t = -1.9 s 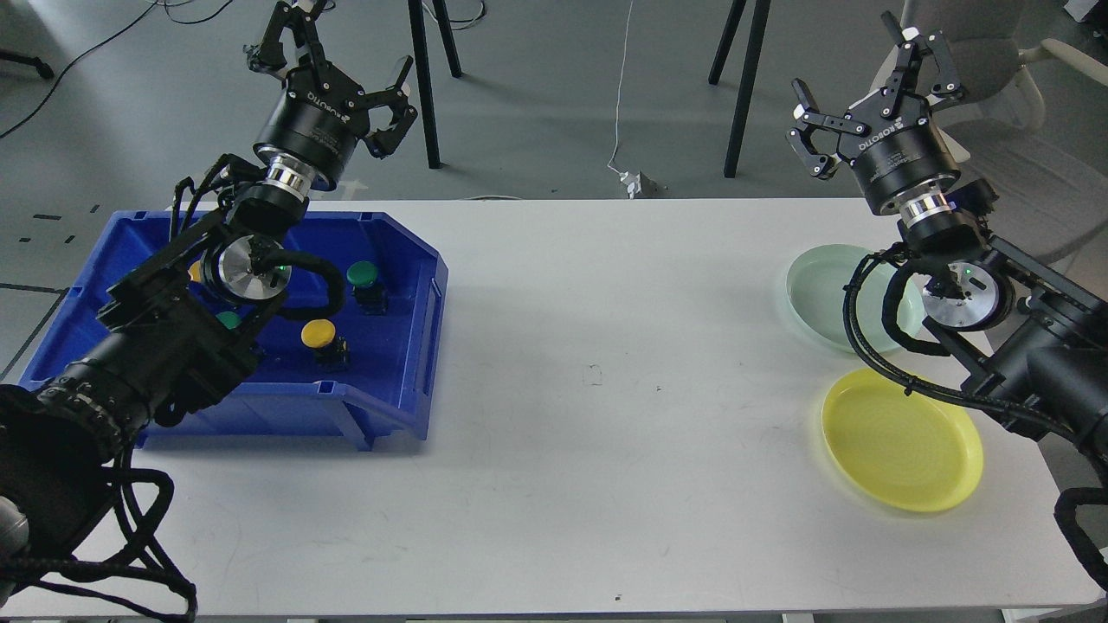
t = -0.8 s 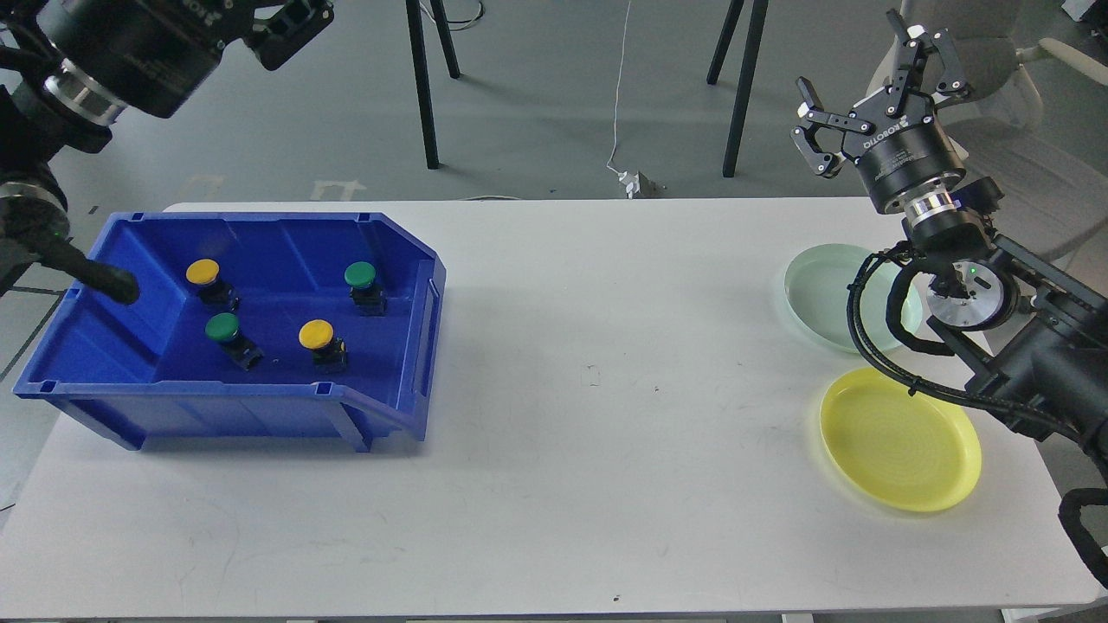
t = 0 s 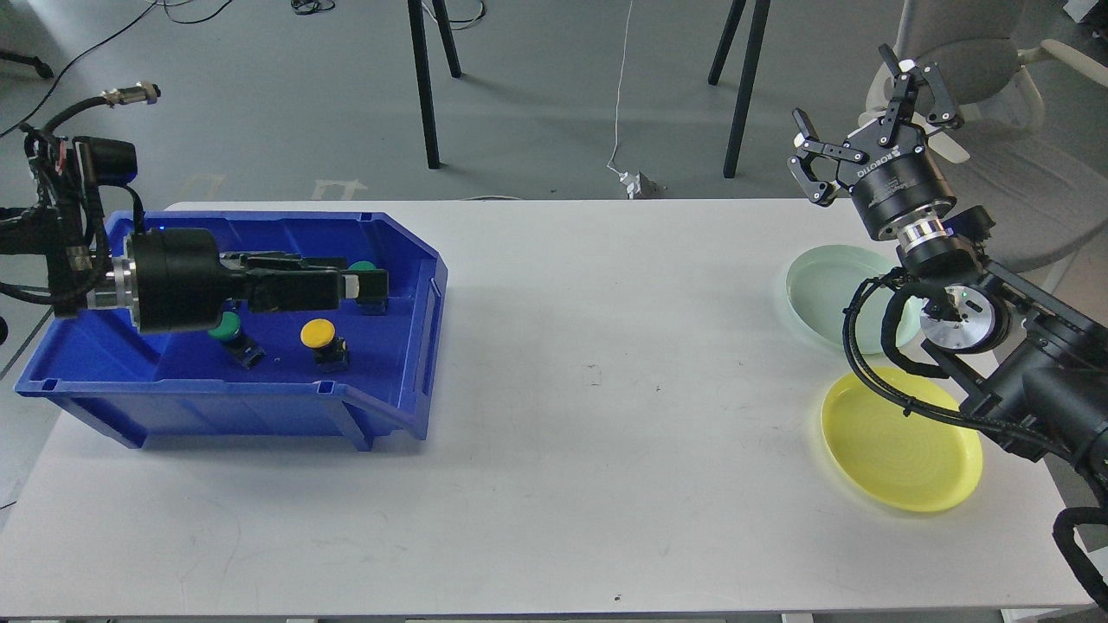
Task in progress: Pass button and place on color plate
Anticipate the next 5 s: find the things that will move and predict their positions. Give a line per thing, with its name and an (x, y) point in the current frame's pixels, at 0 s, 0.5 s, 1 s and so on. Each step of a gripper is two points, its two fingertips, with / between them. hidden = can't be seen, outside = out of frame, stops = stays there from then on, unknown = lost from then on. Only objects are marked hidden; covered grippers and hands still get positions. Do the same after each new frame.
yellow push button: (324, 344) (324, 344) (324, 344) (324, 344) (324, 344) (327, 344) (327, 344) (327, 344) (330, 331) (338, 240) (429, 46)
robot's left gripper: (375, 277)/(336, 271) (416, 306)/(369, 289) (368, 307)/(317, 282) (353, 327)/(301, 302) (339, 339)/(286, 316) (342, 349)/(299, 330) (339, 349)/(303, 333) (334, 348)/(310, 337) (332, 343)/(316, 336) (336, 268)/(319, 262) (381, 60)/(372, 72)
robot's right gripper: (882, 50)/(802, 107) (890, 67)/(811, 122) (888, 78)/(811, 132) (885, 81)/(808, 135) (885, 81)/(808, 135) (884, 92)/(808, 144) (885, 92)/(808, 145) (885, 91)/(808, 144) (885, 95)/(808, 148) (892, 91)/(814, 142) (894, 91)/(818, 144)

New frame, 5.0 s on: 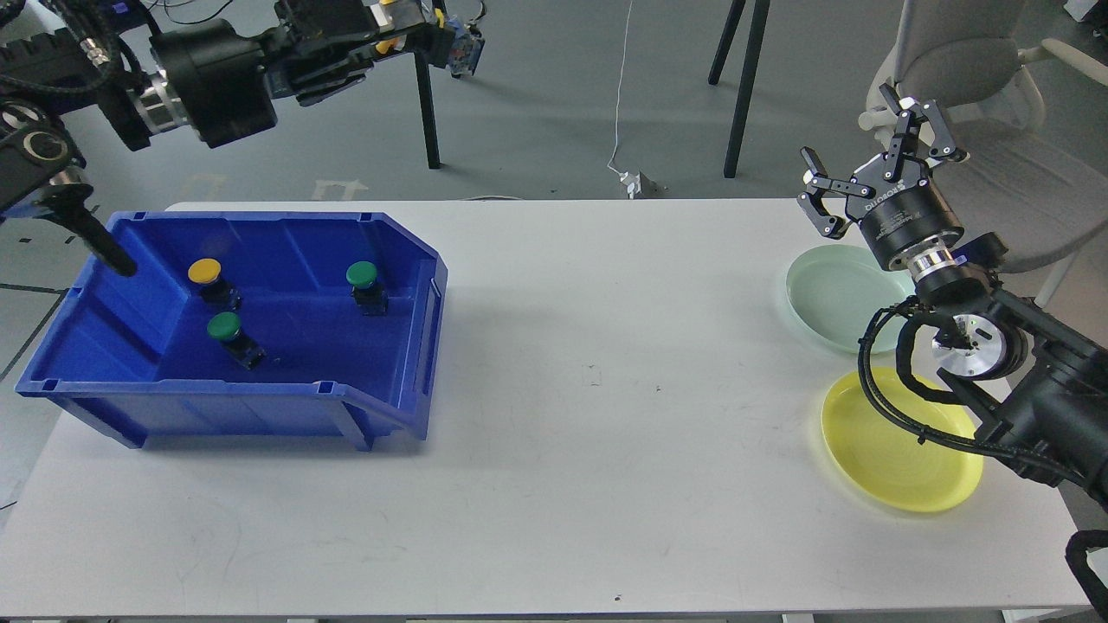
yellow push button: (435, 36) (651, 118) (680, 131) (680, 133) (680, 133) (680, 132) (680, 132) (680, 130) (682, 130) (686, 130) (762, 149)
robot's left gripper: (387, 54)/(379, 67) (656, 113)/(650, 134) (665, 121)/(659, 142) (663, 123)/(657, 144) (665, 123)/(659, 144) (664, 122)/(659, 143) (665, 119)/(659, 140) (665, 117)/(659, 141) (665, 114)/(657, 143) (661, 105)/(651, 149) (655, 91)/(645, 147)
robot's right gripper: (892, 90)/(816, 144) (865, 74)/(805, 137) (718, 91)/(681, 157) (717, 106)/(677, 173) (730, 87)/(682, 156) (717, 93)/(676, 154) (699, 106)/(680, 133) (696, 107)/(683, 127) (697, 106)/(685, 123) (699, 104)/(688, 120) (761, 110)/(748, 125)

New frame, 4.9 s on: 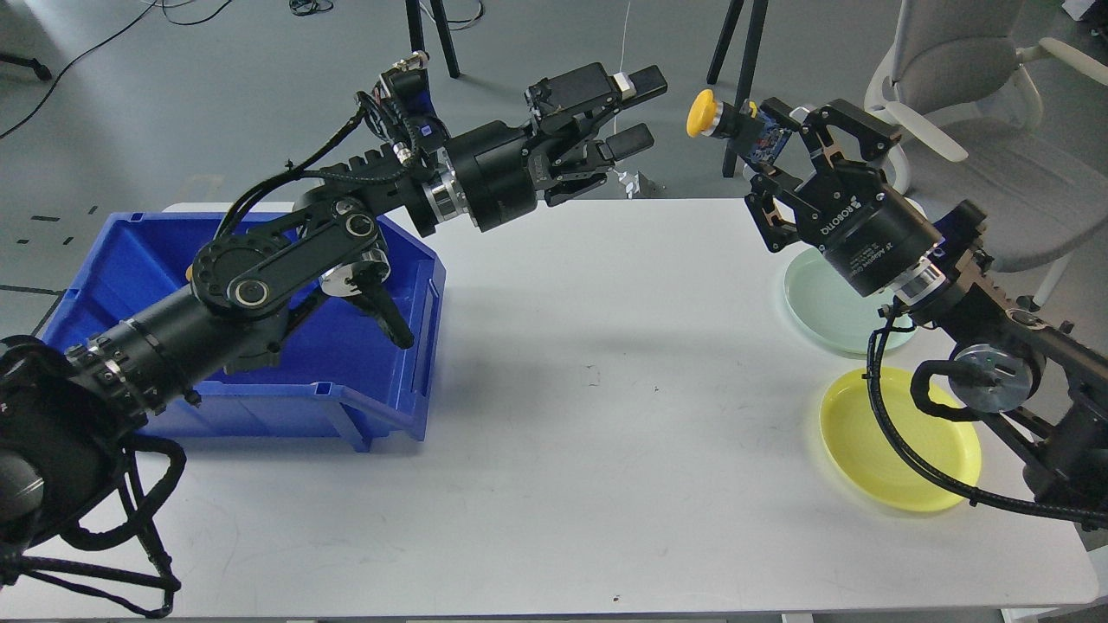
yellow push button: (739, 128) (875, 255) (954, 338) (961, 385) (939, 409) (914, 415) (905, 419) (921, 458) (926, 469) stops
robot's left gripper: (656, 93)/(646, 149) (651, 93)/(642, 150) (651, 92)/(642, 150) (649, 90)/(641, 149) (649, 91)/(641, 150) (648, 90)/(640, 150) (648, 90)/(640, 150) (648, 90)/(640, 151) outside/(486, 69) outside/(167, 64) (231, 202)/(176, 205)
robot's right gripper: (739, 106)/(727, 122) (898, 203)/(886, 217) (977, 324)/(972, 336) (974, 378)/(979, 387) (945, 385)/(952, 392) (918, 391)/(932, 399) (906, 388)/(928, 402) (902, 383)/(929, 401) (892, 190)/(879, 242) (788, 106)/(736, 169) (784, 116)/(732, 178)

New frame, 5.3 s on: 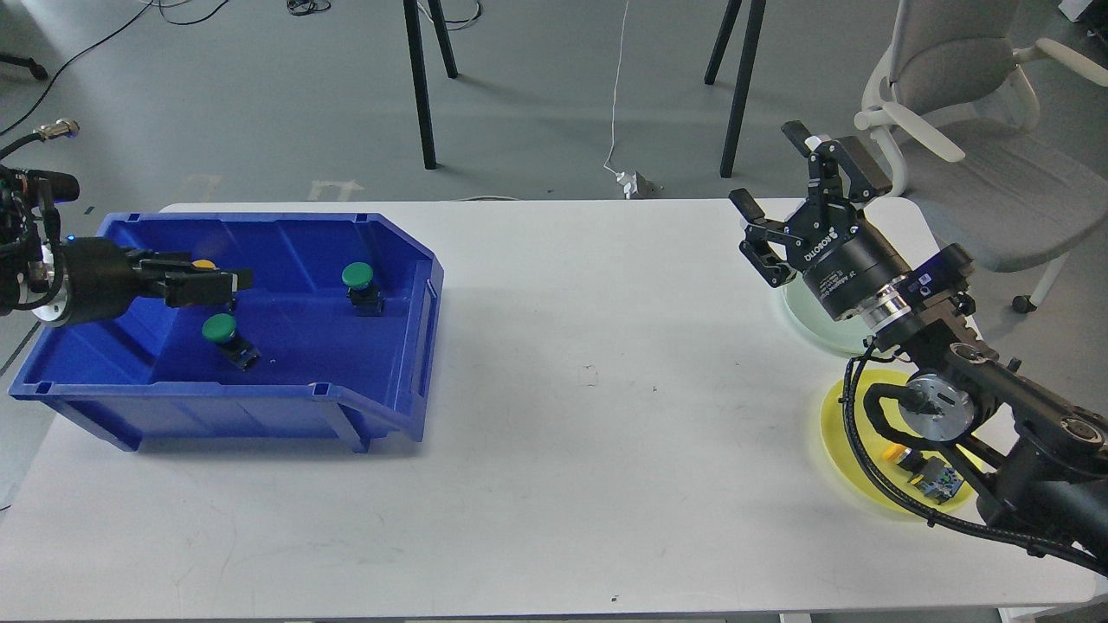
green push button: (234, 341) (234, 341) (234, 341) (234, 341) (234, 341) (234, 341) (238, 287) (242, 228) (529, 138) (643, 137) (650, 149)
robot's left gripper: (244, 270)/(187, 263) (232, 316)/(171, 304) (244, 327)/(186, 320) (244, 335)/(194, 329) (247, 331)/(202, 326) (237, 327)/(213, 324) (231, 321)/(216, 319) (217, 242)/(203, 242) (487, 62)/(482, 72) (631, 121)/(627, 135) (626, 128)/(623, 142)
robot's right gripper: (787, 126)/(737, 187) (784, 134)/(735, 196) (784, 142)/(735, 202) (787, 141)/(738, 201) (789, 143)/(739, 203) (785, 146)/(736, 206) (786, 147)/(737, 207) (787, 143)/(738, 203) (803, 131)/(753, 193) (818, 102)/(766, 172) (794, 159)/(721, 222)

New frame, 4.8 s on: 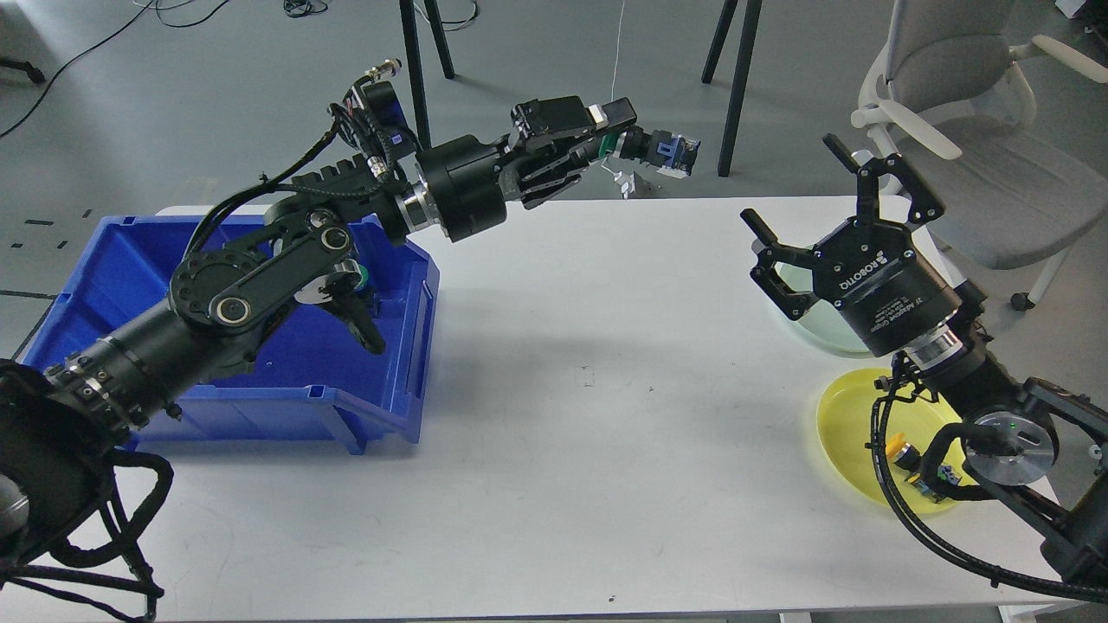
robot's left gripper: (625, 128)/(622, 142) (627, 129)/(624, 143) (628, 132)/(624, 146) (628, 132)/(624, 145) (627, 134)/(623, 147) (626, 136)/(622, 149) (626, 138)/(622, 152) (626, 132)/(617, 161) stops
robot's right gripper: (833, 133)/(760, 203) (738, 171)/(671, 231) (715, 137)/(651, 201) (703, 133)/(646, 192) (697, 133)/(645, 188) (680, 135)/(649, 168) (669, 143)/(652, 162) (667, 144)/(653, 160) (666, 145)/(652, 160) (665, 147)/(652, 161) (674, 153)/(662, 167)

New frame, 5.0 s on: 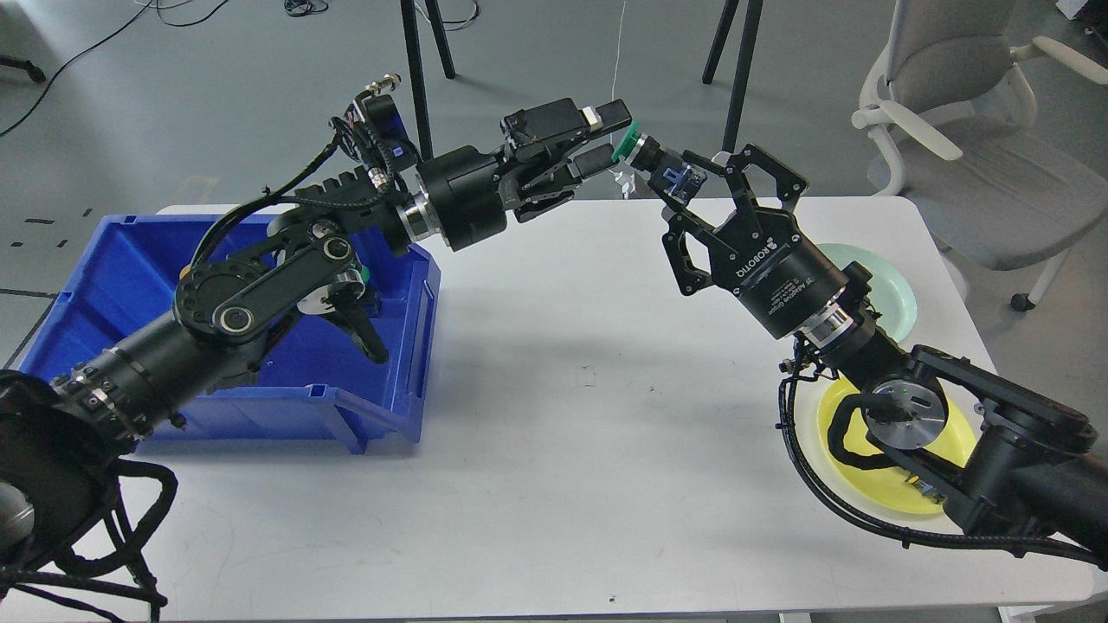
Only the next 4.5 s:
green push button: (661, 163) (746, 144) (905, 152) (921, 229) (910, 261) (886, 269) (860, 283) (841, 309) stops
robot's right gripper: (675, 155)/(662, 168) (740, 140)/(727, 154) (927, 147)/(914, 157) (977, 228)/(967, 238) (937, 240)/(933, 250) (898, 262)/(899, 271) (879, 259)/(883, 278) (879, 255)/(886, 285) (886, 164)/(857, 219) unknown

